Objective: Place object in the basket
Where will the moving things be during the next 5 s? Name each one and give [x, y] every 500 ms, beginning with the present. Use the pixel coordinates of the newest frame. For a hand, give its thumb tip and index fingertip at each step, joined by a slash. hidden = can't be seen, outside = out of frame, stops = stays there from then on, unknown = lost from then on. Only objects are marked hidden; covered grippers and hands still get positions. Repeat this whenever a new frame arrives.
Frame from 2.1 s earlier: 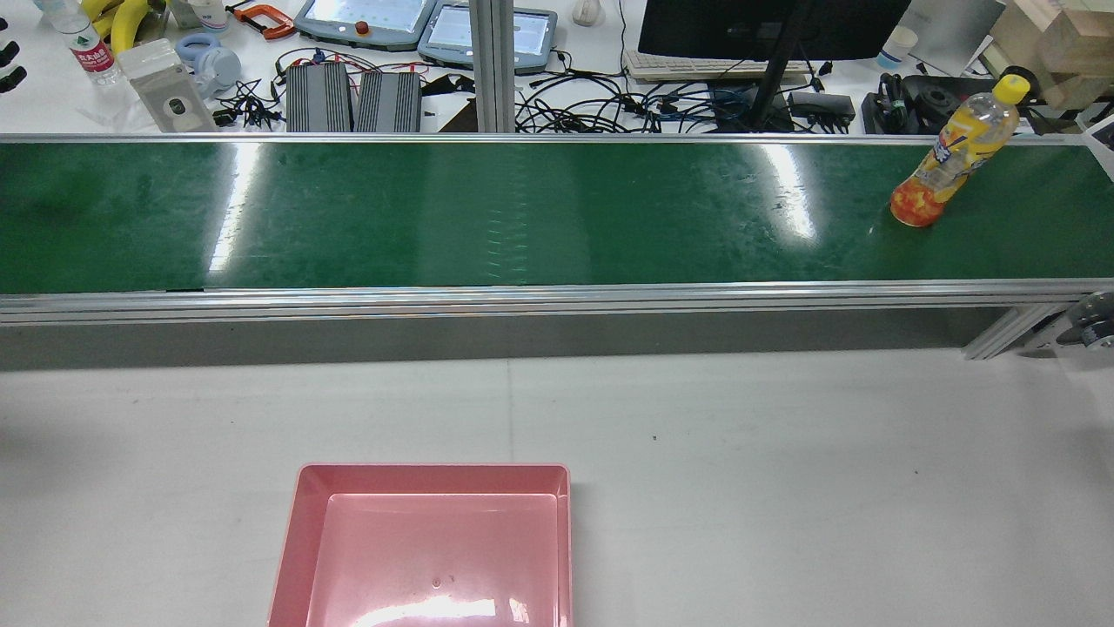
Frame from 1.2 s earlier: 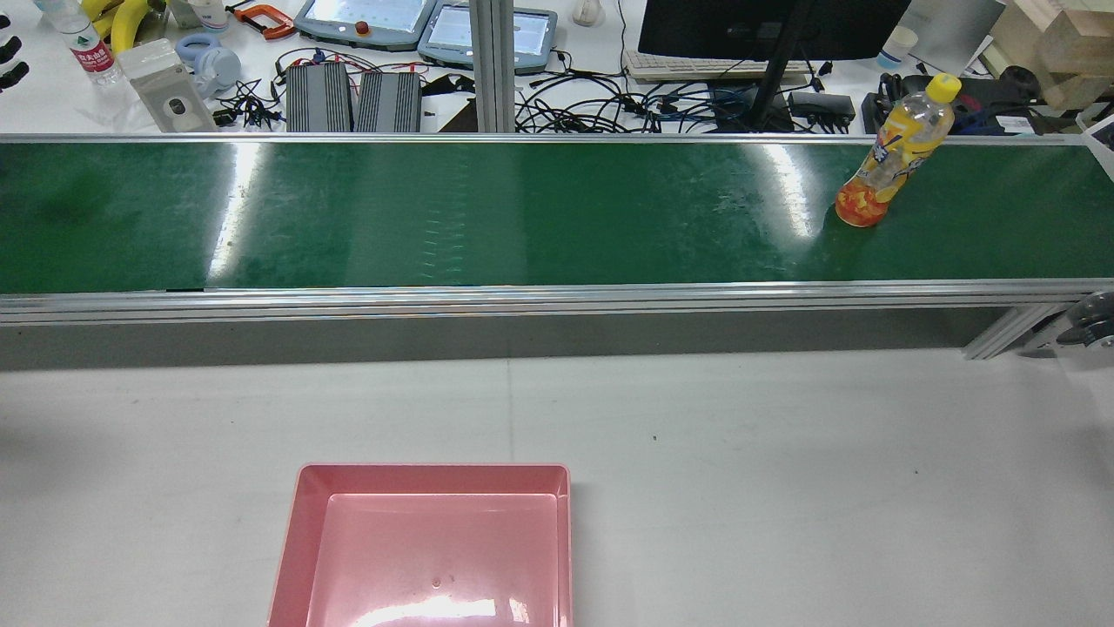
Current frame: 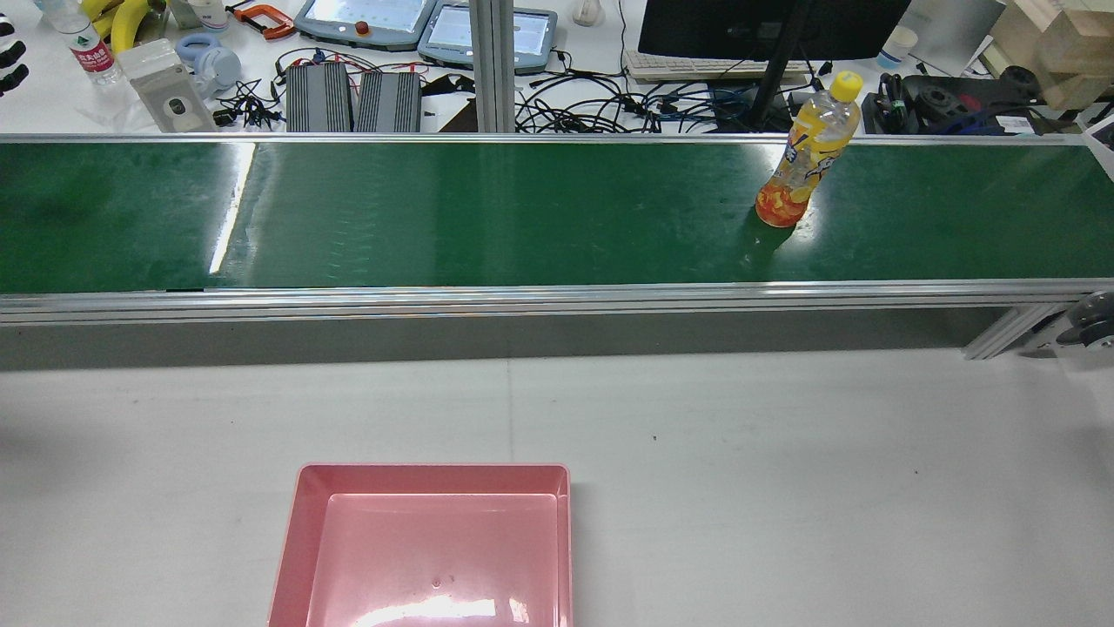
orange drink bottle with yellow cap: [806, 153] [771, 153] [736, 152] [699, 152] [663, 152] [626, 152] [590, 152] [555, 152] [519, 152] [481, 151] [443, 150]
black and white five-fingered robot hand: [0, 125]/[10, 24] [0, 129]/[19, 33] [0, 131]/[35, 31] [6, 130]/[45, 23] [13, 127]/[55, 15] [30, 122]/[73, 10] [58, 117]/[101, 7] [78, 112]/[119, 2] [111, 119]/[153, 12] [135, 121]/[179, 15] [172, 125]/[220, 20]

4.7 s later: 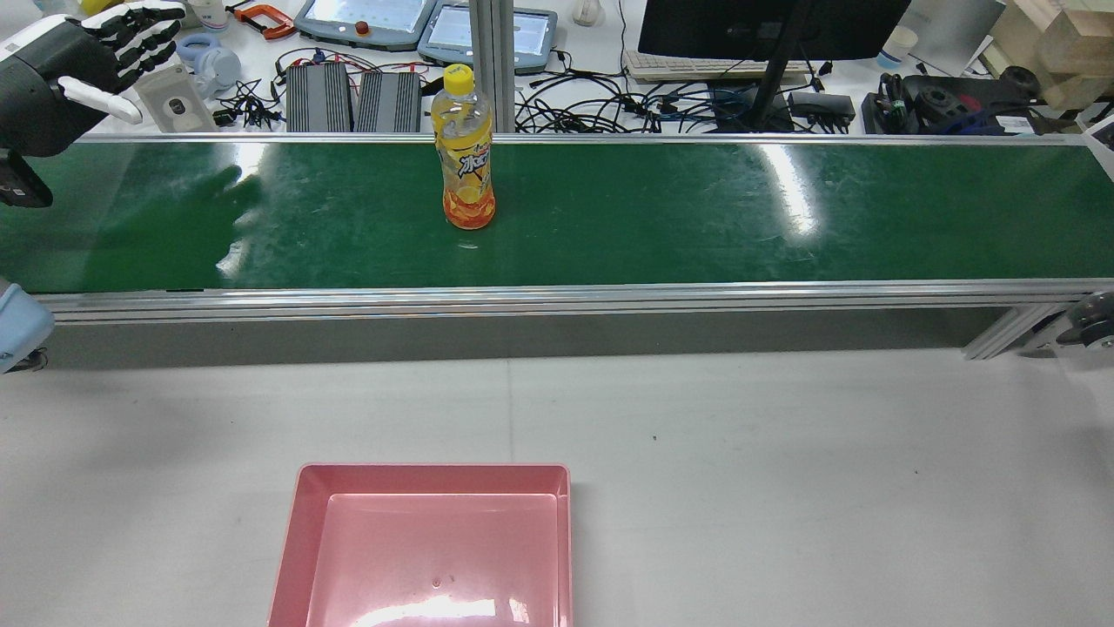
orange drink bottle with yellow cap: [465, 150] [428, 150] [390, 150] [350, 148] [313, 148] [272, 148] [230, 148] [209, 141] [199, 139] [269, 185] [339, 230]
black and white five-fingered robot hand: [139, 118]/[184, 10] [195, 129]/[244, 26] [233, 137]/[280, 33] [252, 143]/[299, 36] [236, 142]/[290, 30] [222, 161]/[277, 49] [212, 174]/[270, 63] [214, 171]/[269, 68] [225, 182]/[243, 98] [299, 218]/[321, 144] [373, 254]/[399, 190]

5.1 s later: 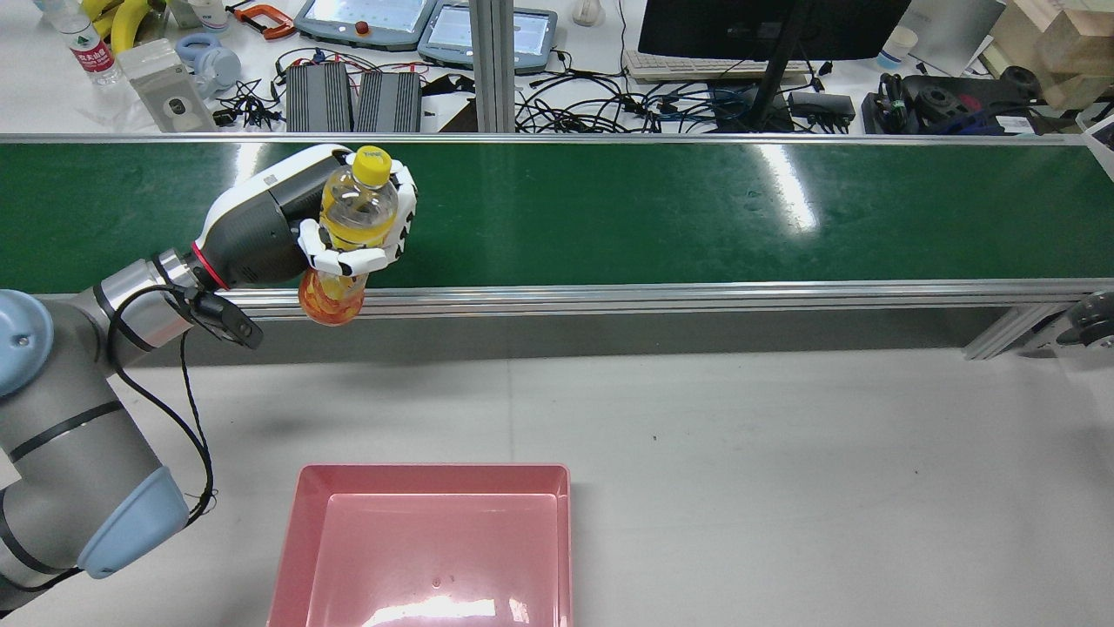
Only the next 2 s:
orange drink bottle with yellow cap: [350, 237] [413, 341] [442, 445] [420, 502] [432, 622]
black and white five-fingered robot hand: [385, 260]/[411, 197] [437, 388]/[476, 303] [449, 521]/[511, 404] [369, 598]/[494, 461] [376, 610]/[538, 394]

